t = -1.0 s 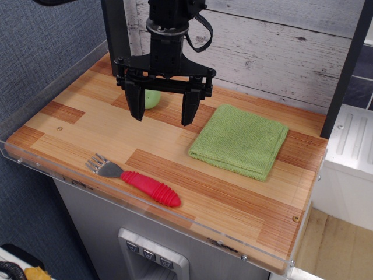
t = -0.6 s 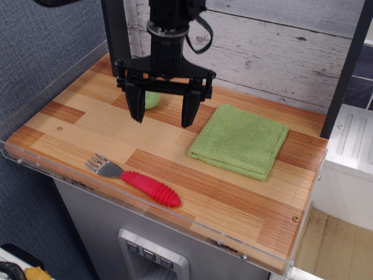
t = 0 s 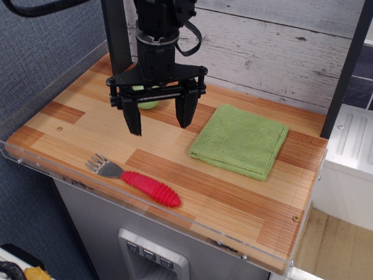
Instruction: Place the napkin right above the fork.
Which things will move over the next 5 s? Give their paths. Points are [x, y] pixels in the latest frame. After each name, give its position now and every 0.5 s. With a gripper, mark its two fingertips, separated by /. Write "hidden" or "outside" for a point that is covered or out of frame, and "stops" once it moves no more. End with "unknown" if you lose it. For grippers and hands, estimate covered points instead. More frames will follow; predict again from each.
green folded napkin: [240, 141] [240, 141] [240, 141] [238, 141] [237, 139] [231, 140] [216, 142] [192, 141] [173, 144] [169, 148] [164, 154]
black robot gripper: [138, 135]/[184, 128] [161, 143]/[202, 136] [220, 132]/[230, 133] [246, 141]/[254, 141] [255, 143]/[262, 144] [248, 145]/[256, 147] [234, 148]/[241, 150] [209, 147]/[216, 149] [191, 150]/[198, 152] [187, 154]/[193, 156] [181, 161]/[188, 163]

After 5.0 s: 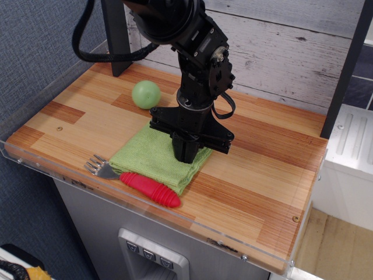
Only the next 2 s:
black robot gripper: [181, 161]/[188, 163] [176, 146]/[197, 151] [166, 126]/[209, 135] [170, 124]/[217, 129] [191, 143]/[242, 150]

